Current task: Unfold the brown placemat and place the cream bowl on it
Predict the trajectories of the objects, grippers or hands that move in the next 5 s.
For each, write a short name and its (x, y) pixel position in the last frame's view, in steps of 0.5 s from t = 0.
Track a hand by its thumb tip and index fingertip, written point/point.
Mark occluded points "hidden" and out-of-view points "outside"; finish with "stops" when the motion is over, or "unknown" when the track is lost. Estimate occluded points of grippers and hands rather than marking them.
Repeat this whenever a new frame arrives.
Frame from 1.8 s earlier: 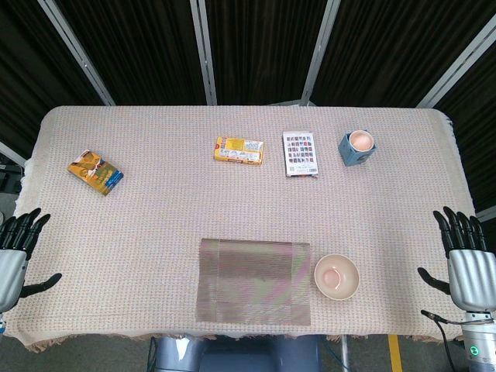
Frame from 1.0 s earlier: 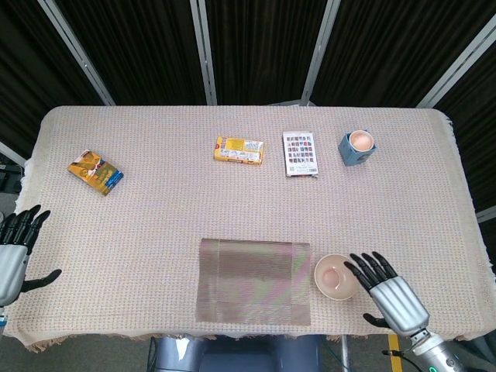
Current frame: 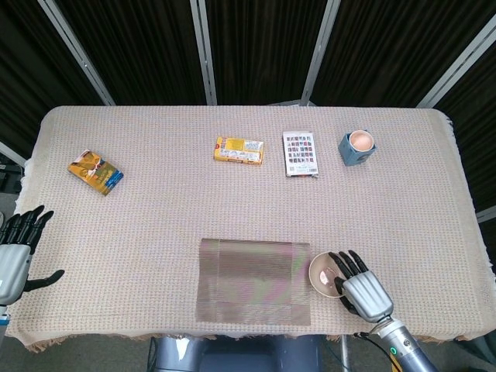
cream bowl: (332, 275) (339, 247) (361, 204) (370, 195) stops
left robot hand: (64, 271)/(53, 212) (63, 271)/(52, 212) (64, 269)/(53, 210) (66, 270)/(55, 211) (88, 280)/(90, 223) (138, 308)/(159, 273) (171, 319)/(193, 303) (184, 320)/(205, 307) (192, 320)/(212, 307) (198, 320)/(217, 310) (203, 319)/(217, 312)
right robot hand: (341, 296)/(336, 279) (344, 271)/(343, 258) (363, 226)/(363, 216) (366, 224)/(364, 184) (376, 234)/(376, 183) (398, 265)/(407, 209) (402, 274)/(414, 217) stops

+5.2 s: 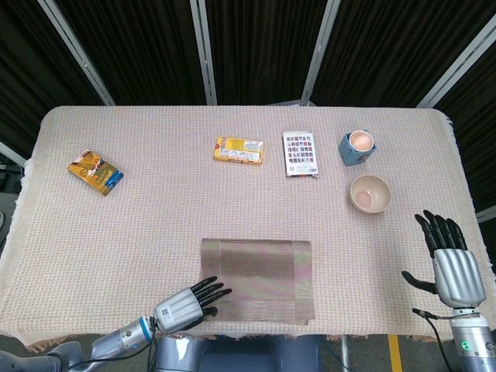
brown placemat: (257, 281) (257, 281) (255, 280) (251, 277) (246, 245) (241, 246) stops
left robot hand: (204, 319)/(215, 313) (211, 315)/(215, 313) (215, 295)/(219, 294) (219, 228)/(224, 225) (176, 187)/(180, 182) (153, 205)/(153, 157) (115, 222)/(109, 167) (89, 237)/(79, 180) (79, 243)/(67, 186) (81, 244)/(70, 187) (82, 245)/(72, 188)
right robot hand: (402, 273)/(415, 215) (403, 272)/(417, 215) (402, 273)/(415, 215) (407, 269)/(422, 211) (410, 267)/(424, 210) (394, 275)/(401, 219) (345, 281)/(325, 231) (323, 293)/(296, 250) (312, 296)/(281, 258) (310, 295)/(280, 258) (301, 292)/(271, 253)

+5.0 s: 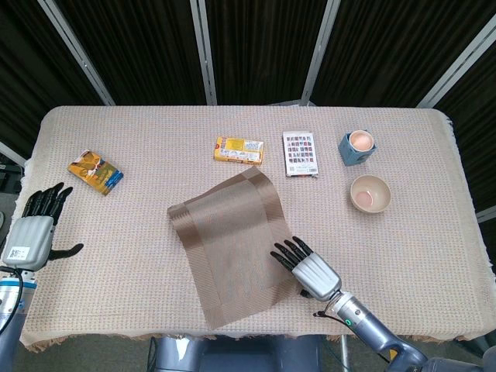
brown placemat: (239, 246) (236, 248) (244, 263) (294, 265) (304, 241) (307, 241) stops
left robot hand: (82, 245)/(72, 188) (83, 246)/(73, 189) (84, 246)/(74, 190) (87, 248)/(78, 191) (87, 250)/(80, 194) (103, 253)/(102, 198) (163, 263)/(184, 226) (192, 272)/(217, 249) (214, 270)/(239, 253) (226, 270)/(248, 257) (231, 271)/(249, 261)
right robot hand: (301, 292)/(271, 253) (293, 284)/(280, 268) (303, 288)/(297, 282) (346, 264)/(340, 257) (329, 217)/(312, 202) (394, 211)/(387, 166) (407, 253)/(421, 197) (398, 268)/(406, 213) (400, 269)/(409, 213) (402, 267)/(412, 211) (402, 267)/(413, 210)

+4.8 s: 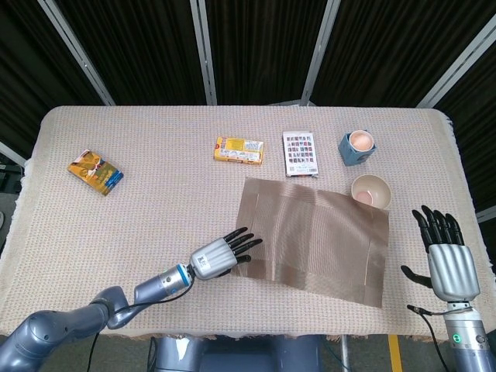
brown placemat: (310, 241) (310, 241) (310, 241) (308, 241) (293, 246) (270, 257) (254, 264) (243, 268) stops
left robot hand: (230, 270)/(250, 259) (232, 273)/(246, 264) (234, 272)/(241, 267) (229, 271)/(233, 267) (212, 277)/(215, 274) (189, 297)/(192, 293) (171, 310)/(175, 305) (160, 316)/(164, 312) (150, 313)/(169, 281) (129, 283)/(145, 231) (100, 239)/(93, 182)
right robot hand: (402, 267)/(413, 210) (402, 267)/(413, 210) (401, 267)/(414, 210) (401, 268)/(414, 210) (400, 270)/(412, 212) (397, 271)/(409, 215) (396, 272)/(409, 215) (397, 272)/(411, 215) (397, 272)/(409, 215) (396, 269)/(406, 212) (398, 254)/(401, 201)

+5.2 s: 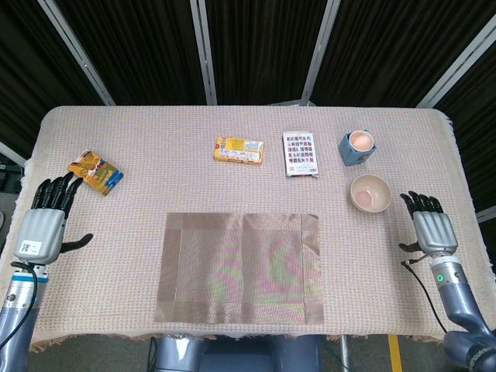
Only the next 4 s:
cream bowl: (370, 194) (370, 194) (376, 194) (361, 189) (297, 226) (253, 251) (250, 257) (246, 257) (245, 257)
left robot hand: (92, 236)/(82, 178) (90, 234)/(80, 177) (88, 232)/(77, 176) (91, 235)/(81, 177) (94, 237)/(85, 181) (91, 236)/(82, 180) (91, 236)/(81, 179) (90, 237)/(80, 179) (83, 239)/(71, 181)
right robot hand: (400, 245)/(401, 195) (386, 232)/(386, 188) (380, 215)/(381, 205) (366, 213)/(367, 203) (307, 237)/(298, 226) (261, 261)/(254, 251) (257, 266)/(235, 243) (253, 266)/(229, 245) (282, 254)/(259, 230)

